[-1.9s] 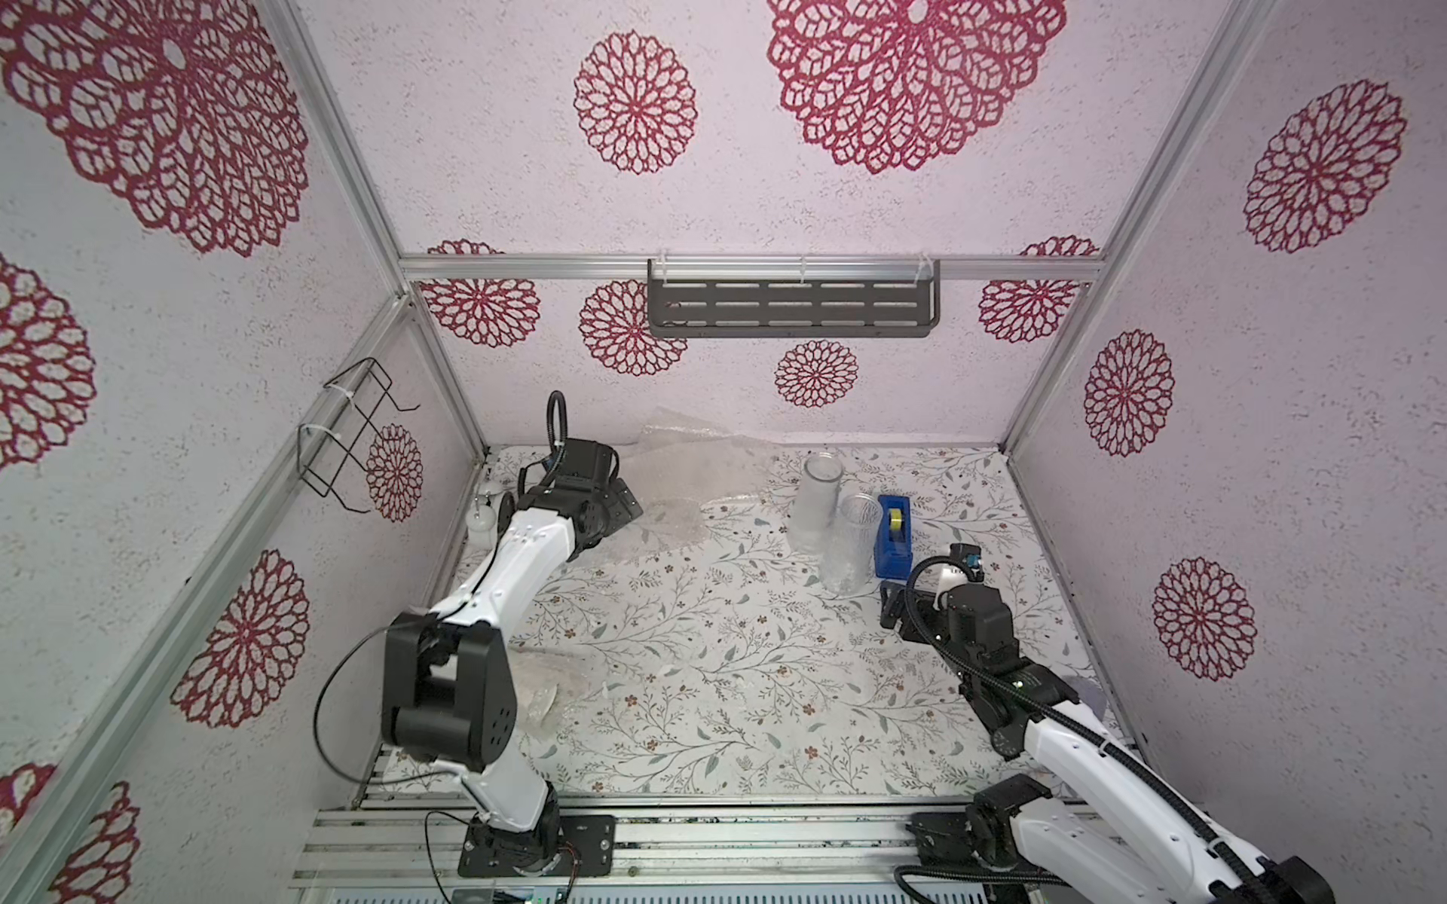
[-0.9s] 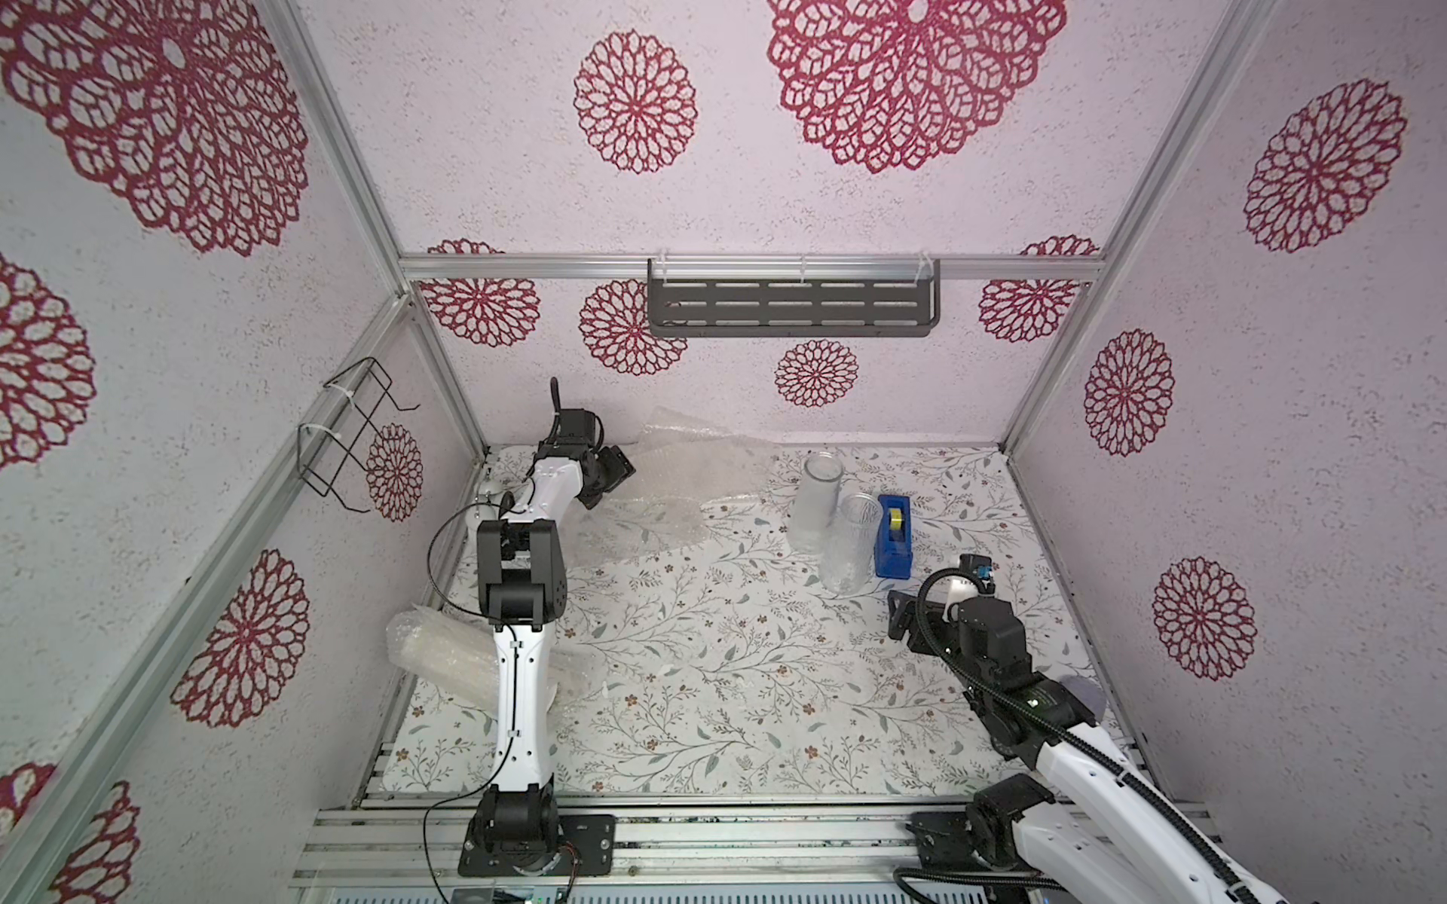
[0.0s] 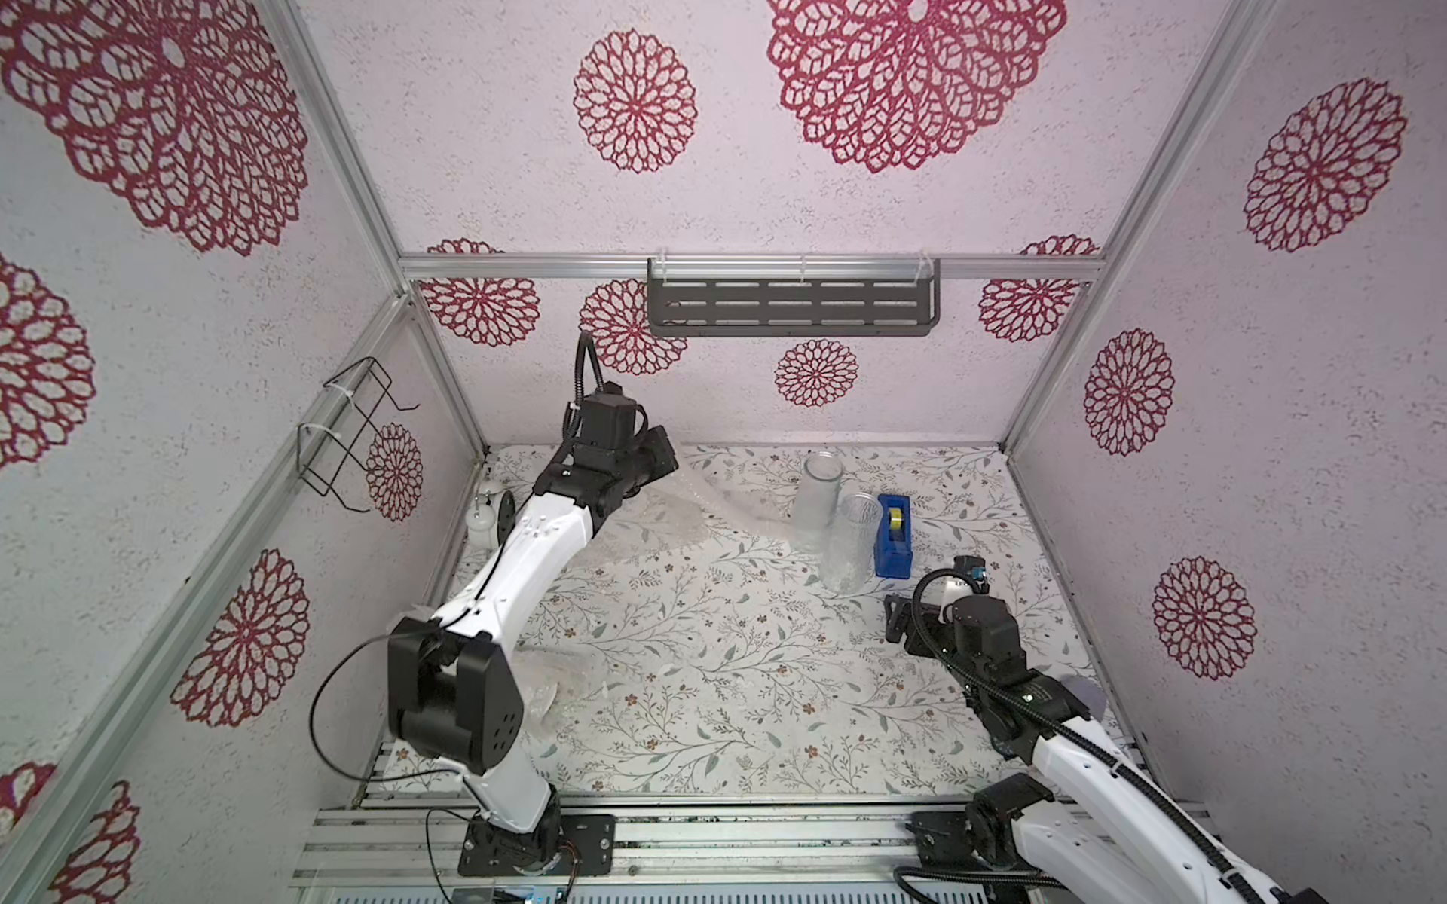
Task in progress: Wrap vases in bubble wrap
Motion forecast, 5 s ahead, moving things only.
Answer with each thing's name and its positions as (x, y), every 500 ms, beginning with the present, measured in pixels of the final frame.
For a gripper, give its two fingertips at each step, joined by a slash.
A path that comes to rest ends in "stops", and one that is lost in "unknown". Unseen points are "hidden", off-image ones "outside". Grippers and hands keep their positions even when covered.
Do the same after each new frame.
bubble wrap sheet: (710, 499) (718, 549) (726, 598) (728, 608) (727, 608) (712, 582) (643, 543) (594, 544) (639, 485) (659, 503) (662, 579)
robot's left gripper: (664, 449)/(666, 448) (718, 614)/(728, 616) (674, 595)/(716, 597) (624, 556)/(674, 544) (648, 563)/(689, 559) (672, 566)/(673, 566) (578, 464)/(579, 463) (593, 506)/(594, 505) (626, 348)/(628, 348) (760, 552)/(761, 552) (745, 650)/(768, 663)
robot's right gripper: (887, 600)/(941, 611) (865, 604)/(912, 612) (817, 608)/(864, 606) (771, 619)/(818, 609) (780, 612)/(829, 603) (787, 615)/(837, 606) (786, 614)/(836, 605) (781, 613)/(831, 604) (801, 597)/(853, 591) (862, 582)/(919, 585) (826, 599)/(877, 595)

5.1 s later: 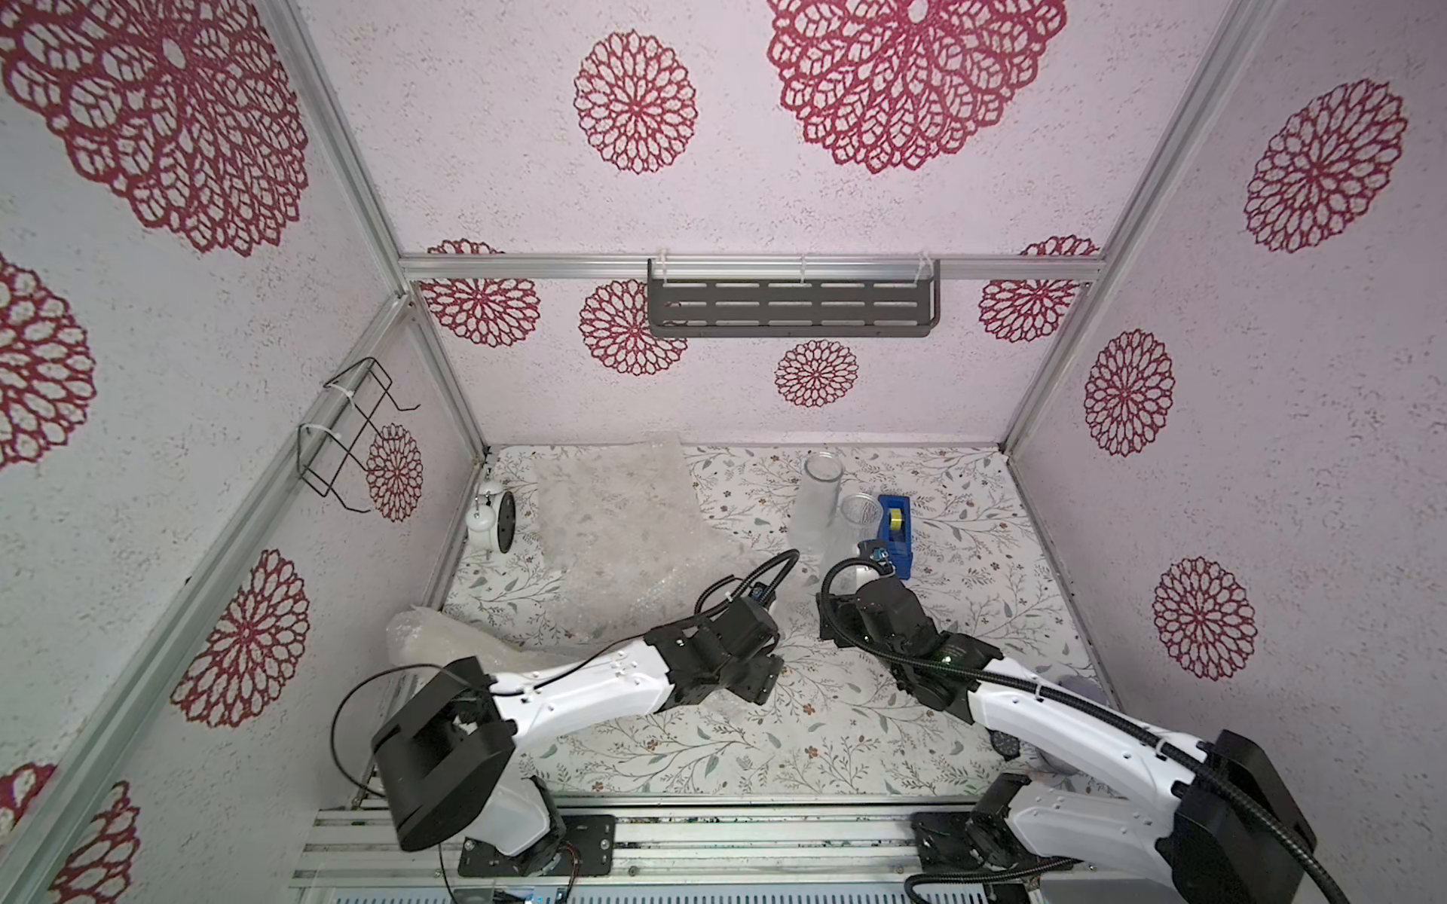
bubble wrap sheet: (665, 592) (690, 624) (685, 633) (683, 644) (687, 649) (699, 649) (706, 641) stops
robot's left gripper: (732, 646)/(774, 669) (627, 600)/(674, 585) (621, 617)/(661, 595) (631, 598)/(672, 581) (637, 600)/(680, 582) (663, 582)/(701, 567) (690, 554)/(730, 541) (633, 563)/(685, 551) (623, 602)/(674, 593) (618, 602)/(669, 592) (615, 620)/(662, 604)
robot's right gripper: (818, 598)/(868, 593) (753, 580)/(798, 571) (748, 598)/(786, 589) (756, 676)/(795, 662) (744, 634)/(788, 618) (758, 663)/(798, 646) (791, 609)/(848, 592) (845, 583)/(901, 567) (842, 553)/(891, 532) (831, 537)/(870, 516) (835, 541)/(867, 524)

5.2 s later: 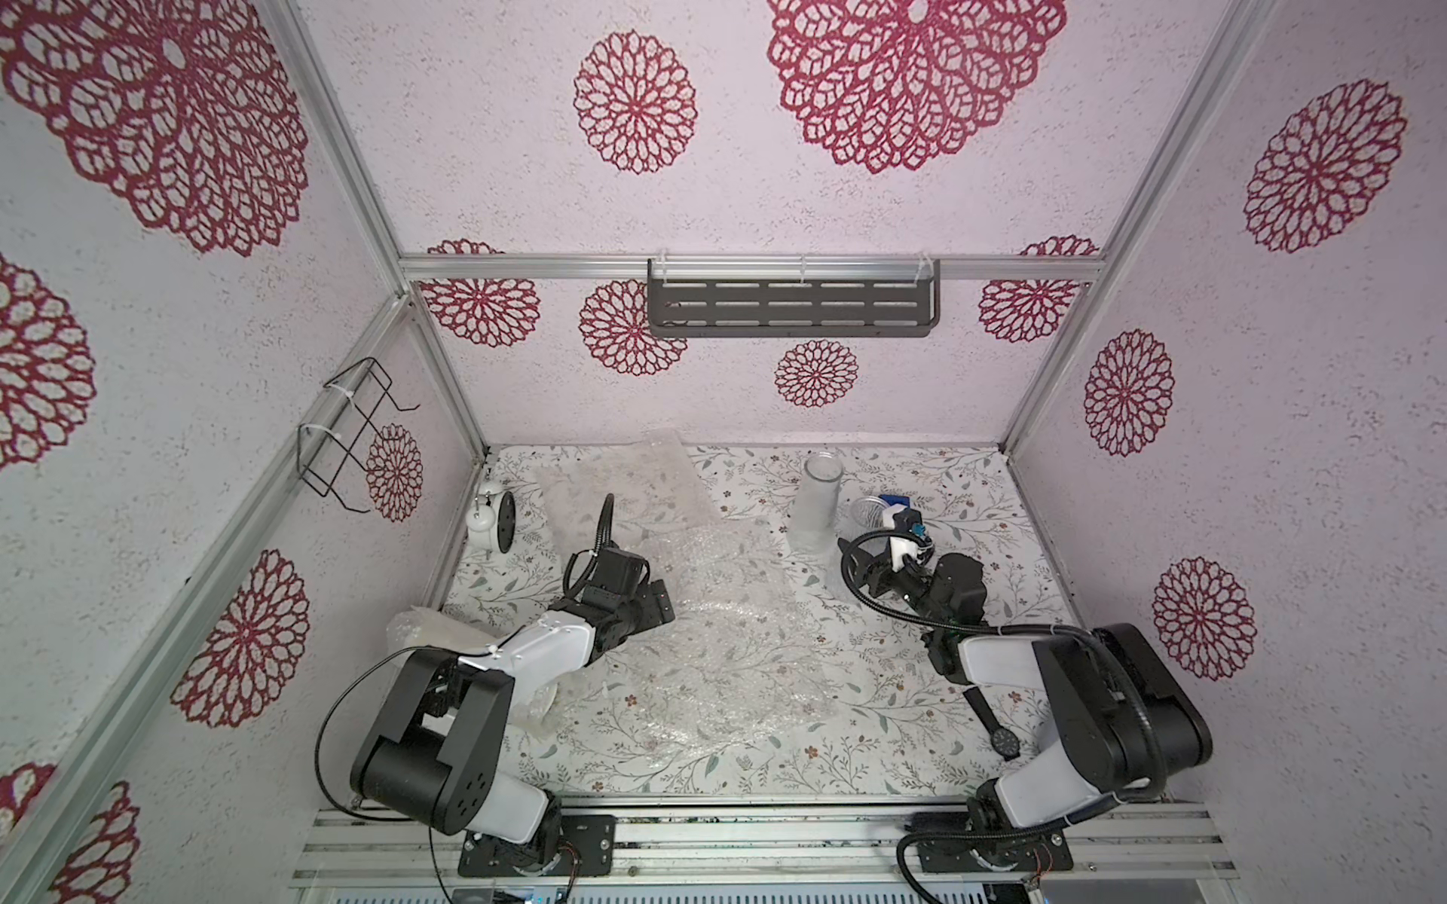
clear glass vase: (855, 545) (826, 571) (797, 597) (758, 618) (733, 635) (723, 645) stops
robot's left gripper: (621, 615)/(666, 599) (633, 593)/(671, 578) (651, 566)/(686, 550) (599, 566)/(642, 540) (555, 608)/(602, 574) (557, 615)/(602, 581) (581, 611)/(626, 583) (633, 626)/(675, 611) (644, 628)/(684, 613) stops
robot's right gripper: (841, 540)/(874, 523) (822, 575)/(856, 550) (791, 631)/(820, 595) (744, 645)/(764, 602) (711, 659)/(719, 614) (701, 673)/(699, 630) (711, 680)/(712, 625) (745, 744)/(746, 693) (758, 746)/(760, 716) (757, 717)/(757, 714) (767, 740)/(768, 711)

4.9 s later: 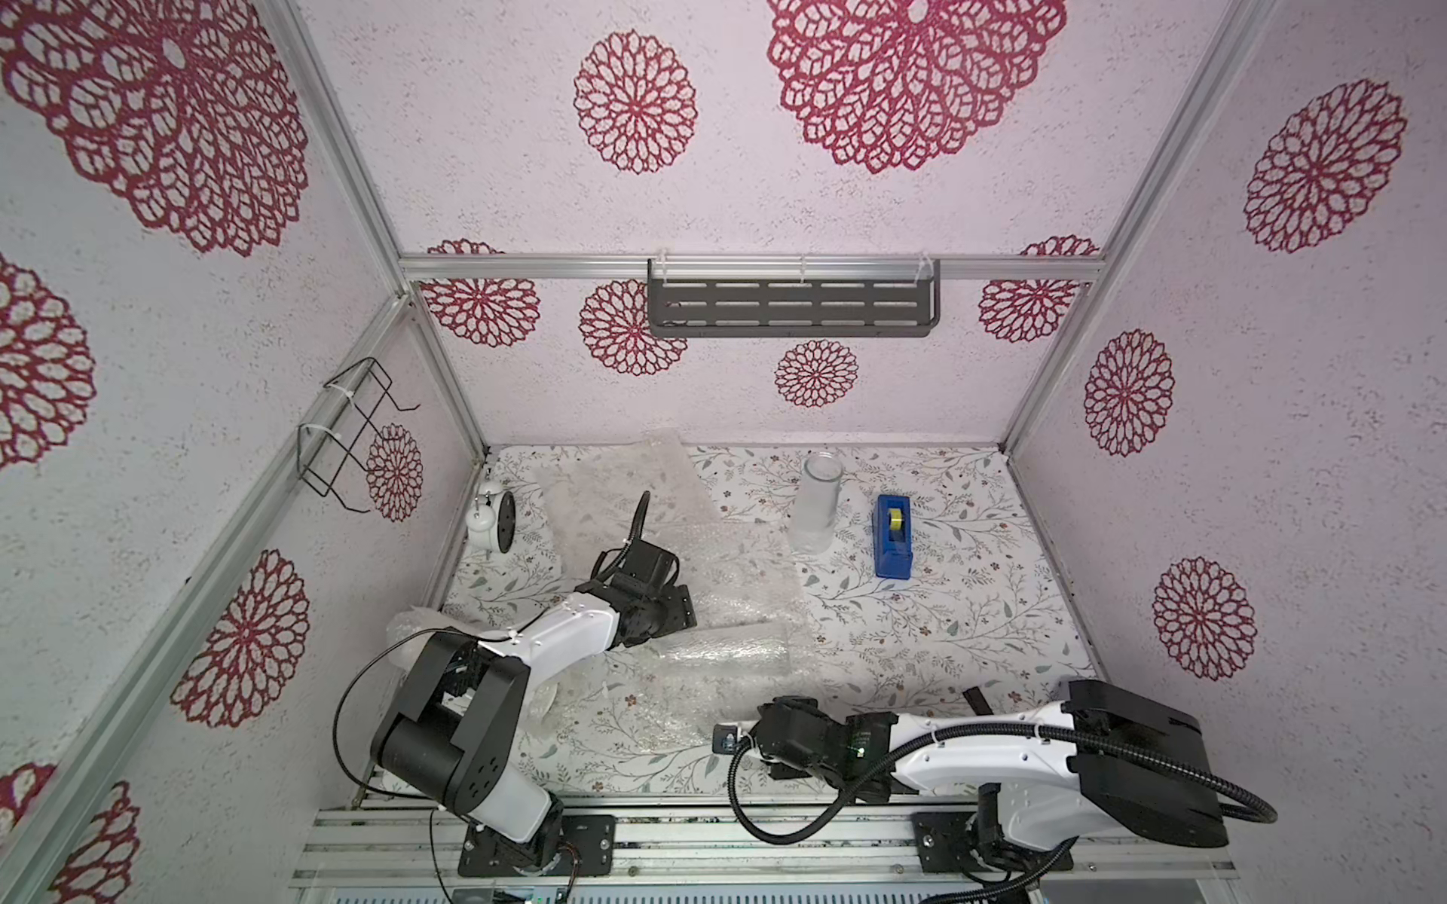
robot's right gripper: (761, 733)/(762, 709) (772, 734)/(772, 705) (770, 706)/(770, 704) (766, 692)/(767, 690) (765, 665)/(766, 663) (765, 640)/(766, 638) (762, 631)/(769, 619) (757, 624)/(777, 597) (753, 620)/(781, 585) stops

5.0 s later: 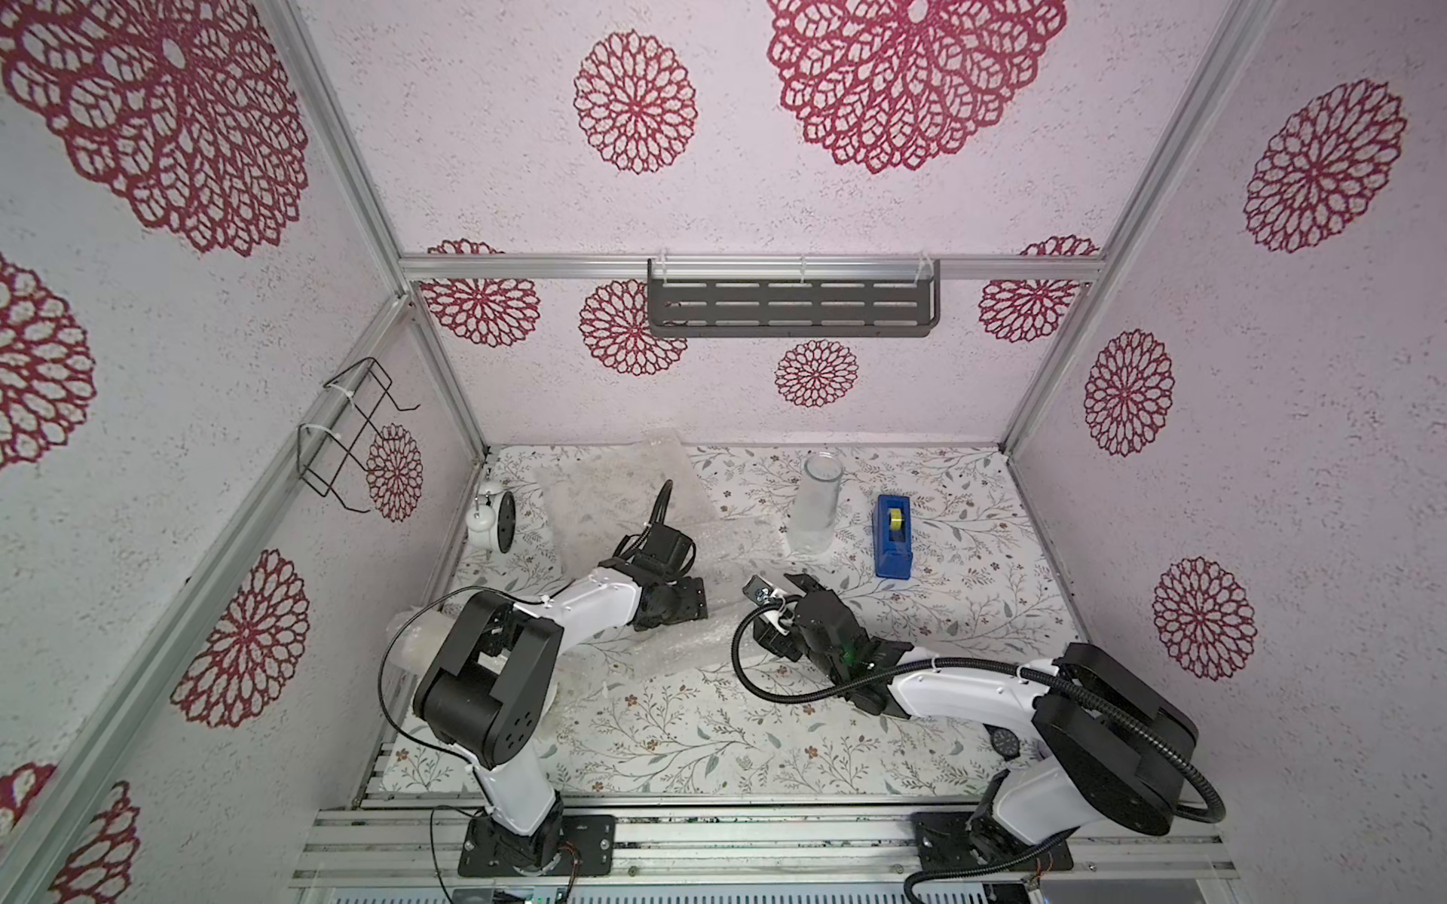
robot's left gripper: (660, 614)/(702, 606) (620, 574)/(664, 562) (655, 639)/(698, 630) (638, 640)/(683, 623) (643, 633)/(685, 615) (644, 633)/(685, 615) (644, 633)/(686, 615) (643, 633)/(685, 615) (634, 629)/(675, 610) (623, 627)/(664, 609) (590, 604)/(637, 580)
robot's right gripper: (757, 615)/(788, 577) (756, 612)/(789, 576) (753, 601)/(786, 567) (752, 602)/(787, 566) (759, 607)/(793, 564) (745, 638)/(753, 581) (744, 650)/(741, 596) (751, 639)/(747, 587) (752, 642)/(749, 591) (750, 656)/(753, 606) (742, 667)/(756, 622)

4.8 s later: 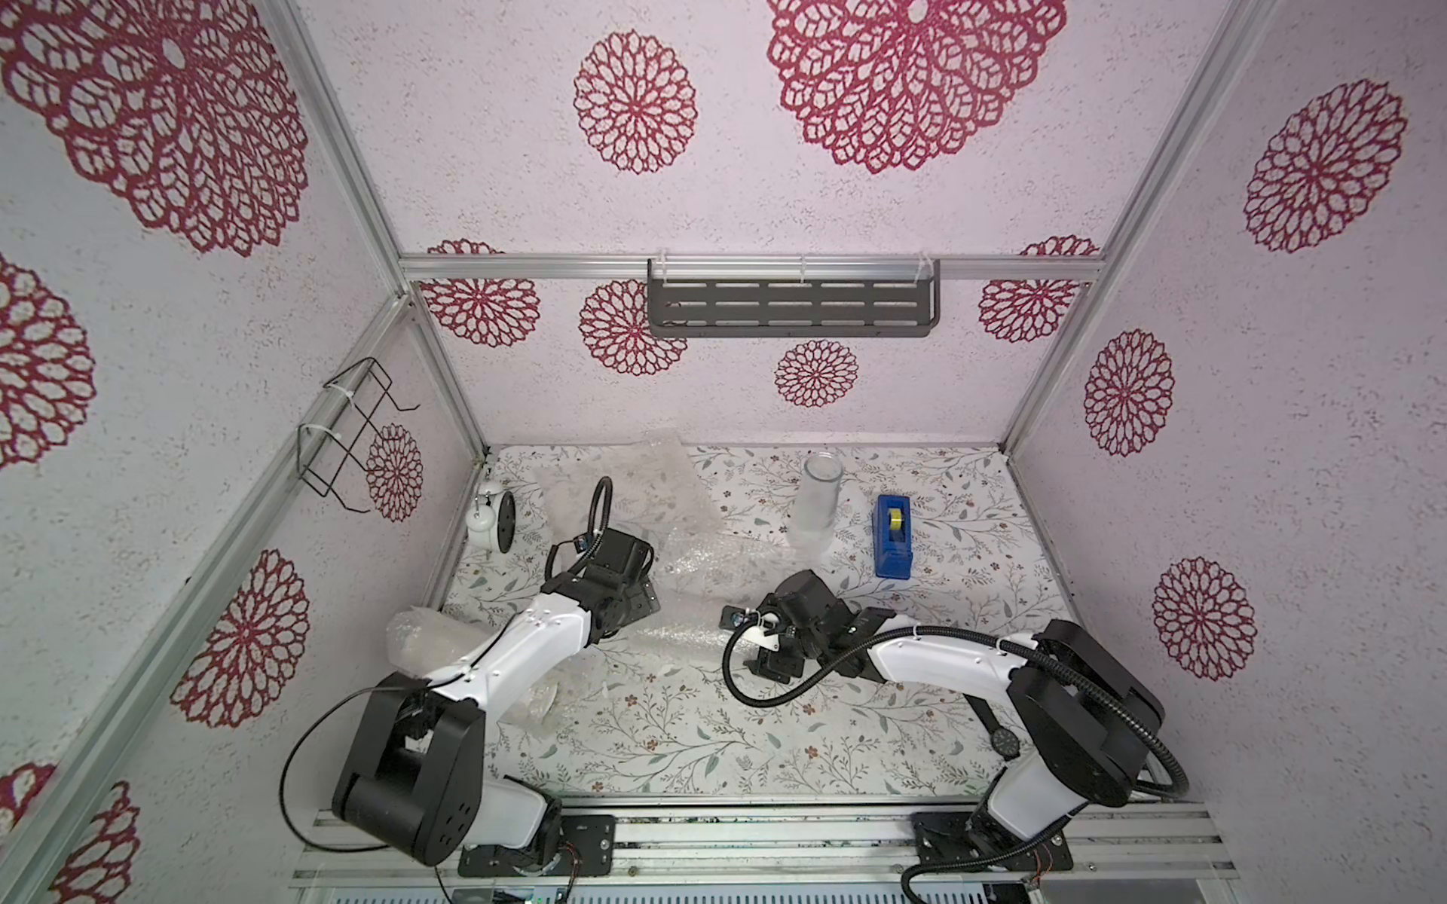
robot's left gripper: (596, 617)/(642, 595) (595, 618)/(642, 594) (623, 610)/(670, 589) (636, 596)/(683, 577) (649, 596)/(693, 579) (666, 604)/(715, 588) (674, 600)/(713, 586) stops
robot's right gripper: (747, 665)/(757, 618) (732, 665)/(756, 627) (725, 656)/(758, 634) (716, 647)/(749, 639) (714, 643)/(746, 640) (715, 643)/(746, 640) (716, 643)/(750, 641) (736, 663)/(780, 657) (757, 653)/(807, 642) (711, 655)/(761, 638) (714, 669)/(762, 655)

